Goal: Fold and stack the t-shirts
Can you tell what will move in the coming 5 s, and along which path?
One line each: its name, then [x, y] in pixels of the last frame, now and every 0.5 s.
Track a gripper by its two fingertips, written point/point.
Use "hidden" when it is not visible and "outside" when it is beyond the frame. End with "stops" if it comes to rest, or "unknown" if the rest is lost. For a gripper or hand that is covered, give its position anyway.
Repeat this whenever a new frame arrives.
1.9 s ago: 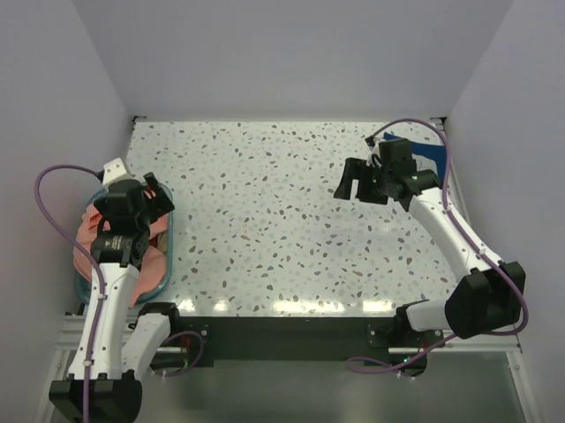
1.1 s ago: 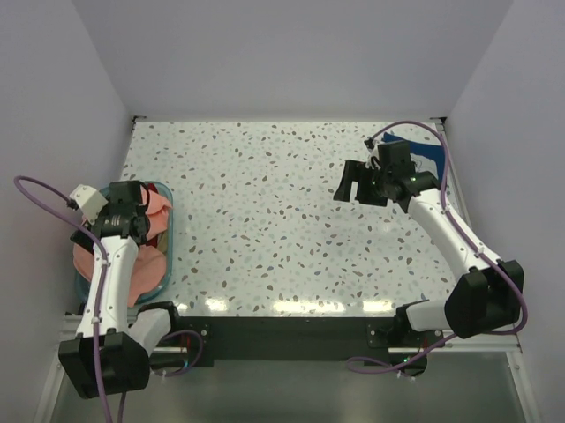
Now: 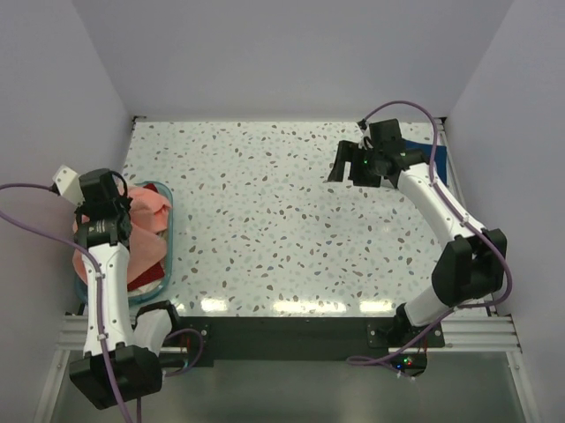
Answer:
salmon pink t-shirt: [121, 235] [163, 155] [242, 166] [237, 195] [239, 194] [255, 191] [259, 198] stops
robot's left gripper: [114, 204]/[114, 203] [178, 95]/[178, 95] [233, 119]/[247, 115] [211, 195]/[233, 186] [211, 204]/[234, 199] [270, 203]/[289, 200] [273, 188]/[291, 182] [228, 173]/[249, 168] [206, 175]/[229, 172] [200, 174]/[218, 173] [203, 167]/[215, 167]
robot's right gripper: [330, 179]/[353, 183] [330, 175]/[354, 179] [337, 179]/[362, 182] [326, 194]/[349, 195] [286, 217]/[306, 215] [298, 212]/[320, 210] [320, 229]/[337, 228] [316, 235]/[330, 234] [319, 233]/[319, 233] [321, 232]/[321, 232] [325, 232]/[325, 232]

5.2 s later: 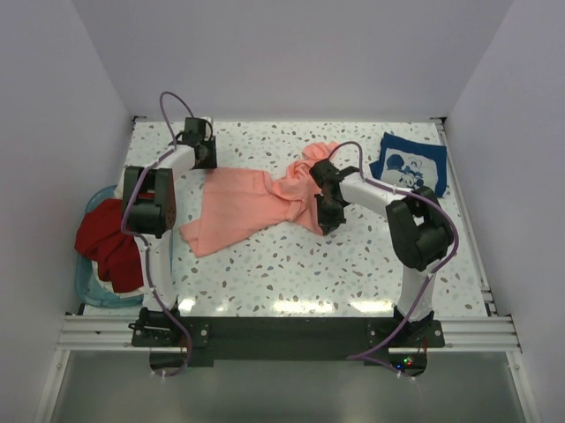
salmon pink t-shirt: [260, 199] [261, 198] [262, 184] [290, 139] [310, 168] [289, 175] [302, 154] [310, 155] [298, 208] [292, 234] [292, 233]
robot's left gripper: [206, 166]/[214, 166] [216, 166]/[216, 166] [205, 122]/[205, 122] [129, 78]/[129, 78] [134, 65]/[134, 65] [182, 84]/[182, 84] [119, 56]/[119, 56] [108, 52]/[108, 52] [196, 137]/[212, 132] [207, 156]/[227, 151] [210, 201]/[230, 195]
robot's right gripper: [325, 233]/[325, 233] [329, 229]/[329, 229] [359, 165]/[359, 165] [449, 95]/[449, 95] [481, 45]/[481, 45] [395, 61]/[395, 61] [505, 13]/[505, 13] outside [354, 100]/[382, 102] [345, 135]/[374, 139] [335, 208]/[361, 214]

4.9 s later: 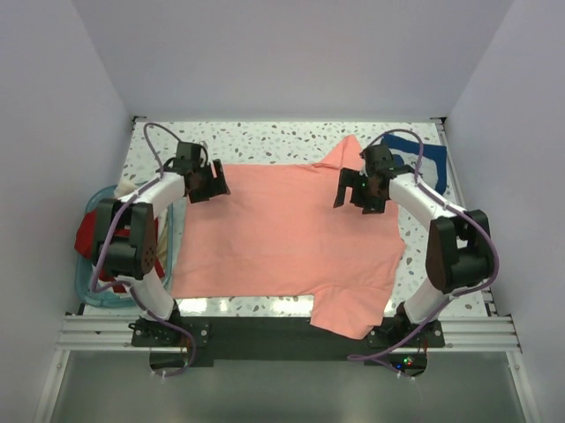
salmon pink t-shirt: [292, 234] [292, 230] [297, 217] [303, 207] [303, 207] [303, 204] [303, 194] [305, 186] stops
robot's left gripper: [209, 198]/[229, 192] [212, 199]/[232, 193] [226, 174]/[244, 169] [238, 161]/[256, 157] [227, 169]/[247, 164] [226, 192]/[246, 187] [229, 172]/[248, 167] [236, 158]/[254, 154] [206, 154]/[222, 150] [193, 196]/[204, 193] [193, 202]/[201, 200]
robot's right gripper: [335, 205]/[362, 211] [335, 216]/[361, 224] [344, 199]/[369, 210] [350, 183]/[375, 192] [337, 195]/[363, 200] [332, 216]/[358, 223] [333, 201]/[358, 210] [335, 192]/[360, 201] [336, 189]/[361, 198] [339, 176]/[364, 186] [342, 187]/[368, 198]

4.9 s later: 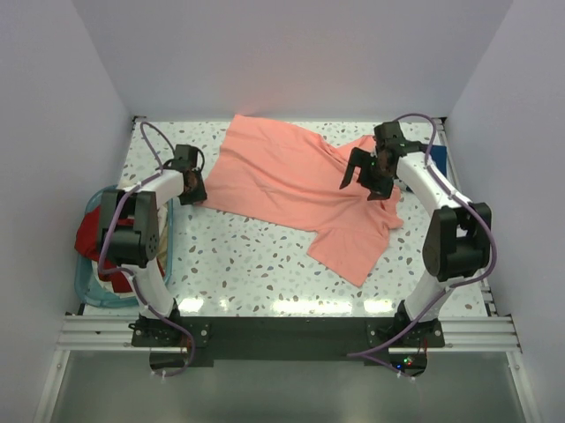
salmon pink t-shirt: [305, 186] [305, 188] [305, 188] [305, 188] [306, 189] [307, 195] [306, 208] [305, 211] [305, 207] [304, 200] [304, 194]
robot's left gripper: [193, 202]/[201, 200] [199, 200]/[199, 200] [203, 203]/[203, 203] [204, 205]/[204, 205] [203, 206]/[203, 206] [199, 201]/[199, 201] [187, 218]/[187, 218] [190, 226]/[190, 226] [197, 207]/[197, 207] [203, 193]/[203, 193] [206, 180]/[206, 180]
robot's right gripper: [342, 187]/[368, 198] [346, 215]/[373, 225] [349, 273]/[370, 279] [348, 284]/[362, 289] [355, 287]/[356, 287] [364, 299]/[364, 299] [372, 313]/[372, 313] [372, 297]/[372, 297] [365, 257]/[365, 257] [367, 227]/[367, 227] [375, 202]/[375, 202]

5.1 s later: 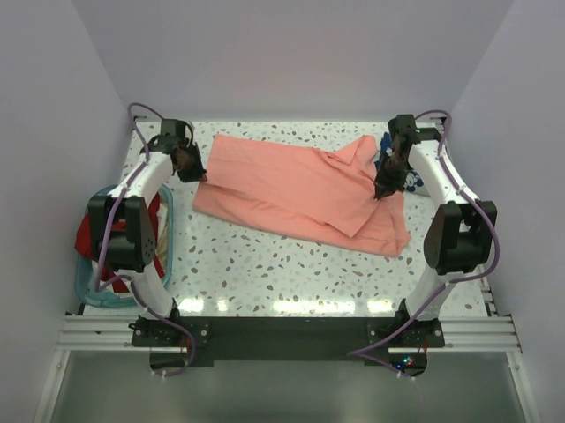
salmon pink t-shirt: [304, 193] [304, 189] [304, 189] [304, 189] [303, 193] [300, 204] [298, 214] stops
robot's left gripper: [205, 178]/[205, 178] [204, 176]/[204, 176] [200, 172]/[217, 165] [215, 199]/[232, 191] [213, 201]/[229, 192] [204, 220]/[222, 211] [199, 220]/[218, 212] [200, 216]/[219, 208] stops
robot's right gripper: [377, 198]/[378, 198] [383, 191]/[383, 191] [373, 183]/[393, 191] [376, 227]/[387, 231] [376, 242]/[386, 245] [375, 262]/[384, 266] [349, 240]/[359, 244] [337, 247]/[347, 250] [341, 244]/[342, 244] [337, 231]/[337, 231] [329, 214]/[329, 214]

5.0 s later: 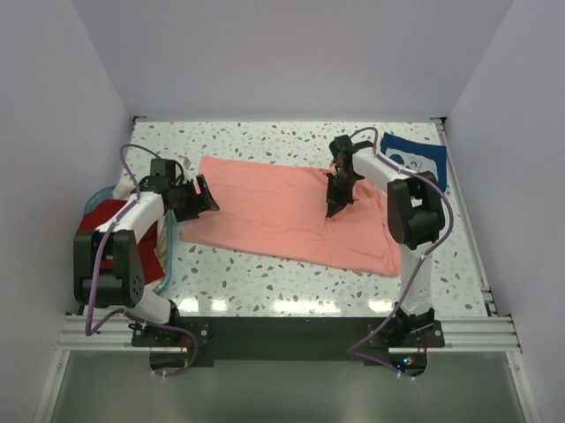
salmon pink t-shirt: [297, 214] [296, 211] [296, 211] [296, 212] [295, 217] [294, 234] [296, 239] stops
robot's left gripper: [199, 216]/[218, 208] [198, 214]/[218, 206] [224, 200]/[243, 195] [221, 212]/[241, 207] [216, 218]/[236, 213] [210, 239]/[230, 233] [214, 202]/[235, 195] [208, 184]/[228, 176] [205, 184]/[225, 175] [201, 185]/[221, 177] [193, 179]/[208, 174]
robot's right gripper: [329, 215]/[329, 215] [321, 206]/[330, 208] [327, 178]/[347, 184] [342, 225]/[362, 231] [344, 235]/[364, 241] [345, 257]/[365, 264] [345, 190]/[365, 197] [344, 166]/[358, 172] [347, 165]/[358, 170] [350, 165]/[351, 165] [353, 169]/[353, 169]

